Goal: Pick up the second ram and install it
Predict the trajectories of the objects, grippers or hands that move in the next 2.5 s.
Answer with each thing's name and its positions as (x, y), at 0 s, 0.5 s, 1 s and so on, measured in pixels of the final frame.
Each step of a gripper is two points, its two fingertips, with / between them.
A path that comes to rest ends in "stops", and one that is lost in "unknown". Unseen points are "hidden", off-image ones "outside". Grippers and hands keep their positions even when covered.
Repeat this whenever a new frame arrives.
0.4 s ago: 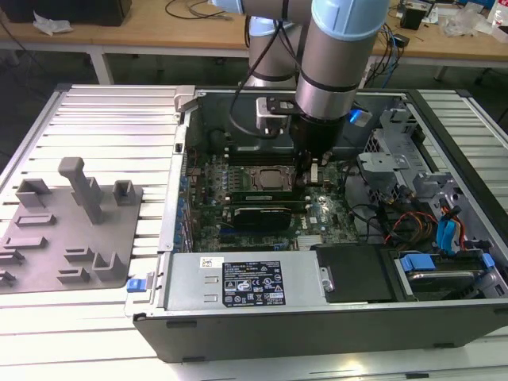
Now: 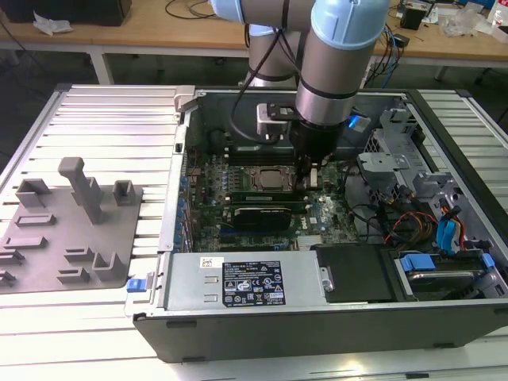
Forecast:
gripper: (297, 194)/(297, 195) (292, 191)/(292, 192) (275, 192)/(275, 192) (251, 192)/(251, 193) (246, 194)/(246, 194) (246, 195)/(246, 195)

